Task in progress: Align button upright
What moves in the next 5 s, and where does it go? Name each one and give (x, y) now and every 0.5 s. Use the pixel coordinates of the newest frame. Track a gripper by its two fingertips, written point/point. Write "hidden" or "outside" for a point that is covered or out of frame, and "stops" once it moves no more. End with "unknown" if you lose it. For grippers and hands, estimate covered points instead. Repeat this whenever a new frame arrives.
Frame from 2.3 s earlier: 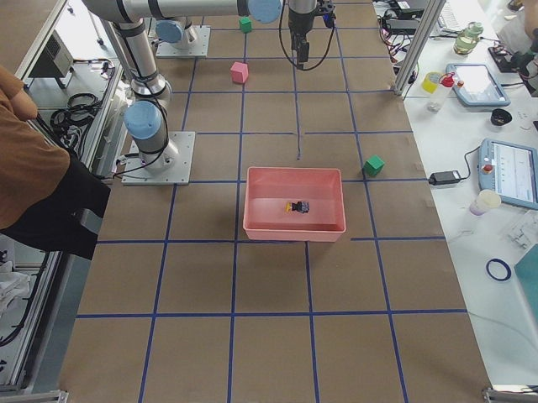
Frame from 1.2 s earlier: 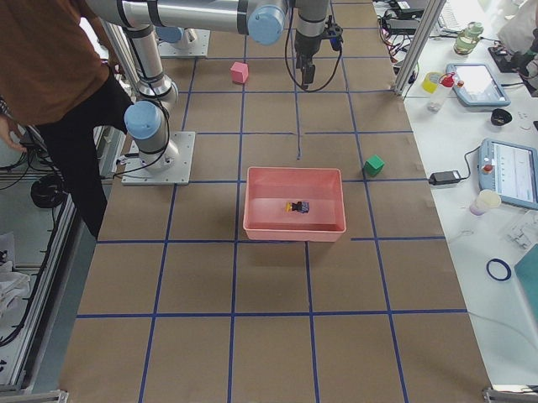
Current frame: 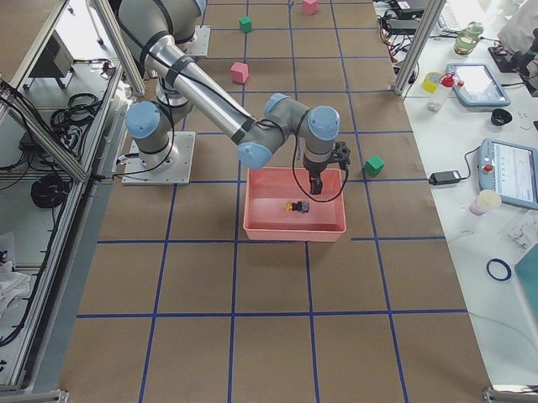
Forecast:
yellow-capped black push button: (298, 207) (298, 207) (298, 207) (298, 207) (298, 207) (298, 207) (298, 207) (298, 203) (299, 196) (301, 188) (301, 158)
robot's right gripper: (310, 170)/(313, 192) (306, 182)/(310, 204) (303, 186)/(307, 207) (303, 188)/(307, 210) (305, 193)/(309, 214) (305, 195)/(308, 216) (303, 195)/(306, 216) (299, 201)/(301, 214) (299, 203)/(300, 212) (301, 191)/(303, 201) (308, 159)/(311, 169)

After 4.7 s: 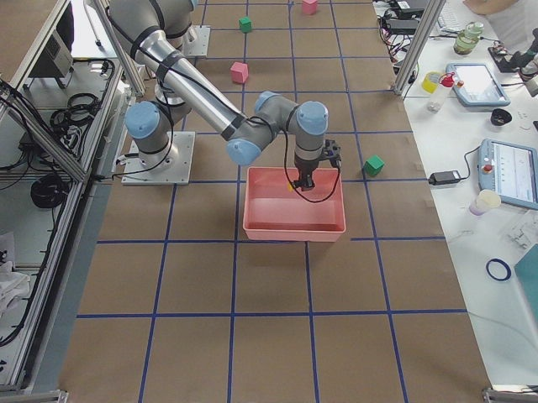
yellow-capped black push button: (301, 185) (302, 142) (302, 99) (301, 79) (298, 80) (295, 82) (294, 84) (293, 87) stops
robot's left gripper: outside outside outside outside outside outside outside outside outside outside/(285, 2) outside/(271, 7)
robot's right gripper: (303, 181)/(305, 191) (310, 144)/(313, 154) (308, 97)/(310, 105) (302, 71)/(302, 78) (299, 73)/(299, 80) (297, 81)/(297, 88) (296, 85)/(296, 92) (295, 87)/(295, 93) (294, 87)/(294, 94) (292, 86)/(292, 96) (296, 75)/(297, 90)

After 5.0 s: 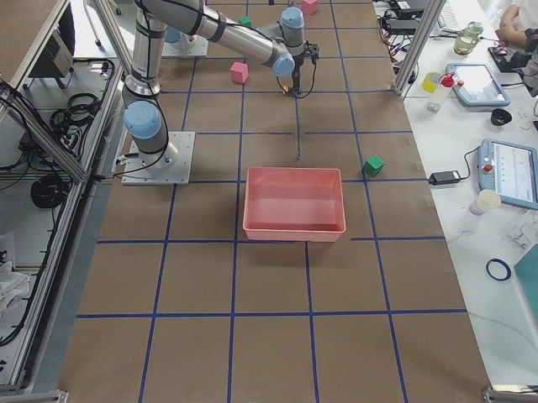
robot's left gripper: outside/(272, 7) (270, 5)/(269, 16) (274, 15)/(272, 26) (275, 28)/(271, 39) (280, 31)/(276, 42) (283, 41)/(279, 52) (279, 59)/(274, 70) (283, 72)/(278, 83) (286, 75)/(285, 86) (290, 79)/(290, 90) (288, 85)/(288, 95)
robot's right gripper: (296, 76)/(297, 90) (301, 79)/(303, 96) (296, 62)/(298, 80) (292, 54)/(294, 71) stops

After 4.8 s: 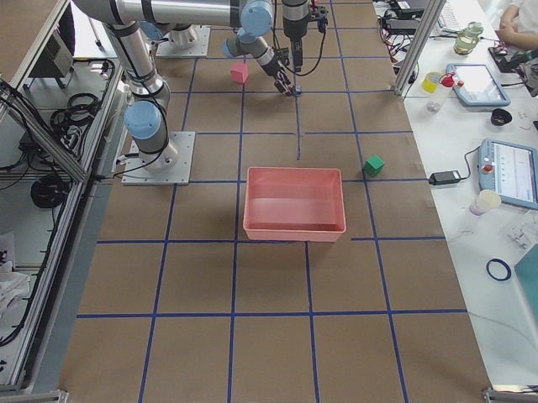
yellow-capped black push button: (292, 90) (292, 90) (292, 90) (292, 90) (292, 90) (292, 90) (293, 88) (298, 82) (301, 69) (301, 54) (296, 44)
robot's left gripper: (289, 84)/(289, 95) (286, 86)/(287, 96) (285, 86)/(284, 96) (284, 86)/(283, 96) (285, 87)/(284, 95) (284, 88)/(284, 95) (285, 88)/(285, 94) (290, 82)/(290, 88) (294, 71)/(293, 77) (293, 49)/(292, 55) (289, 37)/(288, 42)

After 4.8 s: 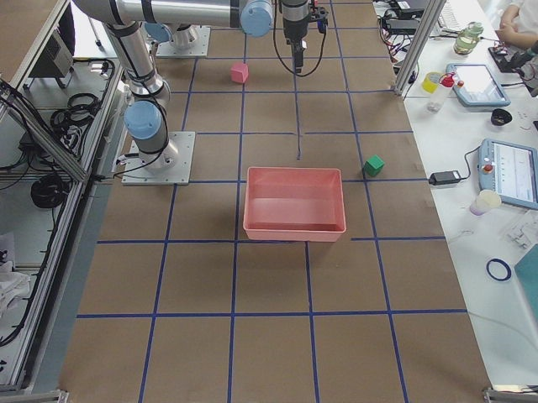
yellow-capped black push button: (298, 44) (294, 45) (290, 47) (287, 49) (290, 62) (294, 75) (294, 79) (294, 82) stops
robot's left gripper: (290, 39)/(289, 45) (288, 35)/(288, 38) (283, 33)/(284, 37) (282, 43)/(283, 47) (287, 59)/(288, 63) (291, 67)/(292, 71) (289, 71)/(291, 75) (290, 69)/(292, 74) (295, 50)/(297, 57) (308, 23)/(308, 32) (319, 11)/(320, 22)

